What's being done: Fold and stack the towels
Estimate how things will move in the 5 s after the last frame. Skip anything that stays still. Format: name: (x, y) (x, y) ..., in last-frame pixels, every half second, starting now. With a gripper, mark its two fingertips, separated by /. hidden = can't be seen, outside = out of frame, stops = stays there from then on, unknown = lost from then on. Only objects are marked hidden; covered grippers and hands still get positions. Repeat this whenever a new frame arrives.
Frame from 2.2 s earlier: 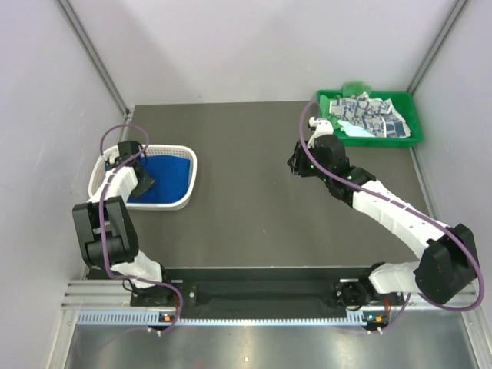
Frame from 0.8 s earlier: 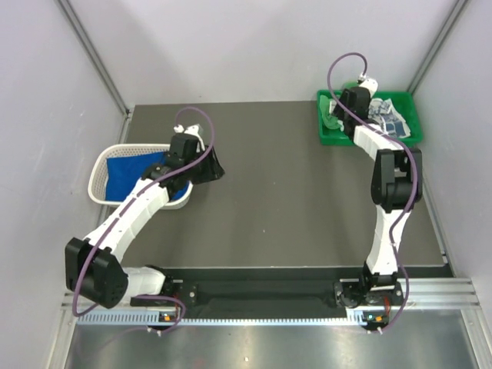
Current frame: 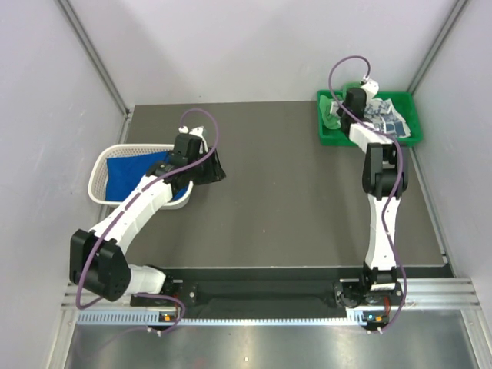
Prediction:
blue and white patterned towel: (369, 116) (352, 110) (334, 103) (320, 126) (306, 158) (292, 189) (289, 197) (290, 196) (291, 193) (290, 182) (289, 178)
robot's left gripper: (212, 178)/(225, 175) (212, 177)/(224, 175) (213, 175)/(224, 173) (214, 172)/(226, 169) (230, 189)/(240, 186) (199, 178)/(209, 172) (198, 179)/(207, 174) (211, 191)/(222, 185) (239, 197)/(251, 194) (251, 190)/(261, 189) (247, 186)/(259, 188)
robot's right gripper: (346, 108)/(346, 108) (359, 87)/(359, 87) (357, 67)/(357, 67) (307, 134)/(307, 134) (325, 159)/(334, 162) (258, 167)/(266, 163) (256, 192)/(264, 186) (260, 187)/(260, 187) (262, 163)/(262, 163) (261, 147)/(261, 147) (262, 140)/(262, 140)

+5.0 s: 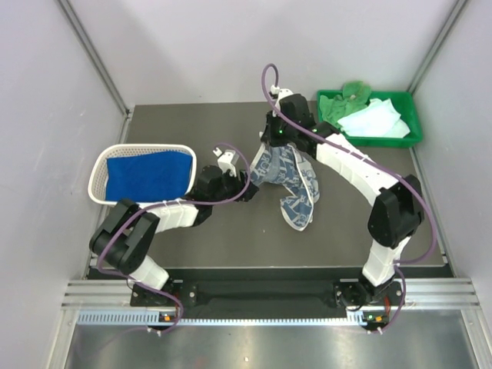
blue and white patterned towel: (289, 178) (287, 176) (285, 175) (287, 172) (293, 170) (292, 170) (293, 170) (292, 170) (289, 171) (290, 166) (283, 165)
robot's left gripper: (247, 185)/(259, 188) (239, 170)/(250, 173) (246, 175)/(246, 175) (234, 154)/(238, 155) (233, 157)/(250, 163) (254, 161)/(264, 166) (264, 157)/(268, 160) (267, 159)/(268, 160) (260, 151)/(260, 151) (236, 139)/(236, 140) (238, 105)/(238, 105)
robot's right gripper: (263, 139)/(263, 139) (266, 134)/(266, 134) (268, 133)/(268, 133) (281, 116)/(281, 116) (288, 106)/(288, 106) (287, 107)/(287, 107) (287, 106)/(287, 106) (287, 106)/(287, 106) (299, 103)/(299, 103) (337, 111)/(337, 111) (327, 93)/(327, 93)

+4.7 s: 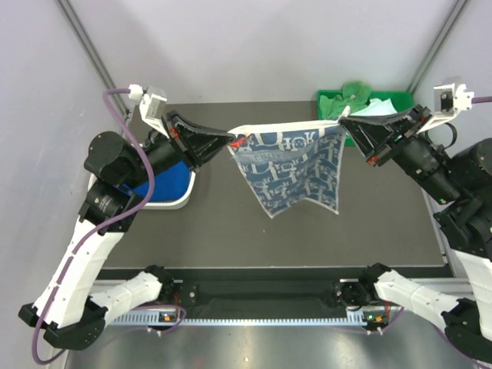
blue and white patterned towel: (291, 164) (280, 165) (269, 167) (270, 174) (270, 182) (270, 188) (271, 191) (271, 193) stops
robot's left gripper: (233, 133)/(233, 133) (239, 97)/(239, 97) (238, 105)/(238, 105) (237, 123)/(237, 123) (240, 155)/(240, 155) (238, 176)/(238, 176) (237, 181)/(237, 181) (239, 202)/(239, 202) (238, 209)/(238, 209) (232, 220)/(239, 219) (236, 214)/(240, 214)
robot's right gripper: (341, 114)/(341, 114) (312, 83)/(312, 83) (289, 109)/(289, 109) (294, 117)/(294, 117) (300, 154)/(300, 154) (300, 167)/(300, 167) (302, 178)/(302, 178) (303, 196)/(303, 196) (302, 203)/(302, 203) (306, 211)/(310, 212) (304, 205)/(310, 207)

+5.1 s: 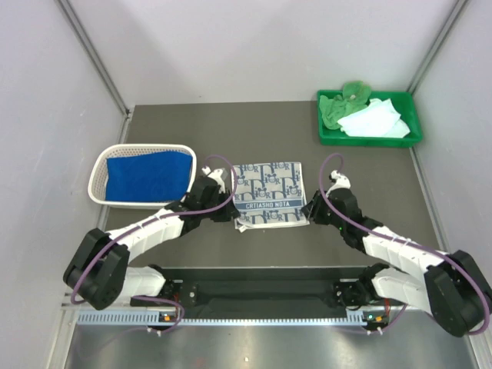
blue and white patterned towel: (270, 195) (270, 195) (270, 195) (271, 193) (271, 191) (271, 191) (271, 191) (271, 191) (268, 182) stops
robot's left gripper: (237, 214)/(240, 214) (231, 199)/(236, 198) (235, 166)/(239, 165) (236, 167)/(239, 166) (234, 165)/(239, 164) (234, 161)/(242, 159) (235, 165)/(244, 163) (238, 164)/(240, 164) (235, 154)/(236, 154) (235, 150)/(240, 149) (231, 150)/(236, 149)
robot's right gripper: (303, 209)/(309, 210) (301, 188)/(308, 188) (287, 166)/(293, 166) (294, 161)/(299, 162) (297, 160)/(304, 160) (301, 159)/(308, 159) (299, 160)/(304, 160) (300, 160)/(300, 160) (298, 149)/(298, 149) (297, 147)/(297, 147) (297, 146)/(302, 146)

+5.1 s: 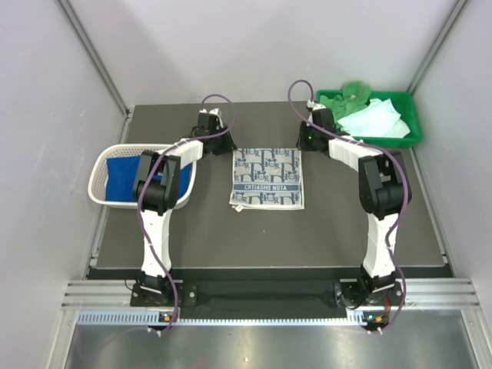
blue and white patterned towel: (268, 179) (268, 179) (268, 179) (268, 179) (267, 181) (267, 184) (267, 187) stops
robot's left gripper: (230, 150)/(236, 148) (231, 150)/(238, 148) (237, 150)/(238, 150) (237, 150)/(237, 150) (234, 140)/(234, 140) (232, 158)/(232, 158) (230, 179)/(230, 179) (231, 188)/(231, 188) (228, 196)/(233, 195) (226, 179)/(229, 179) (236, 197)/(236, 197)
robot's right gripper: (298, 146)/(302, 146) (297, 149)/(302, 149) (299, 150)/(299, 150) (298, 147)/(298, 147) (299, 141)/(299, 141) (303, 158)/(303, 158) (301, 182)/(301, 182) (303, 184)/(303, 184) (302, 191)/(308, 192) (297, 186)/(303, 186) (294, 197)/(299, 198)

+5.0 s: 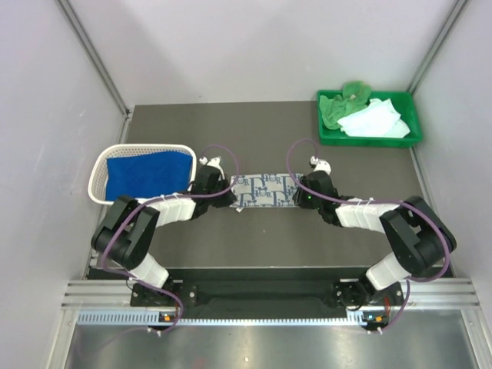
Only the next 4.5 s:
blue and white patterned towel: (267, 191) (267, 191) (268, 191) (271, 191) (273, 191) (266, 193) (249, 190) (220, 181) (179, 162) (162, 164)
robot's left gripper: (236, 198)/(236, 198) (226, 198)/(235, 196) (221, 197)/(237, 192) (234, 194)/(248, 188) (248, 195)/(254, 193) (242, 196)/(243, 196) (221, 190)/(221, 190) (196, 172)/(196, 172) (143, 158)/(143, 158) (122, 161)/(122, 161)
robot's right gripper: (294, 197)/(299, 197) (295, 196)/(300, 197) (297, 196)/(302, 197) (302, 195)/(307, 196) (304, 196)/(309, 197) (300, 193)/(313, 195) (303, 171)/(319, 172) (298, 163)/(314, 165) (283, 156)/(299, 156) (275, 154)/(291, 153)

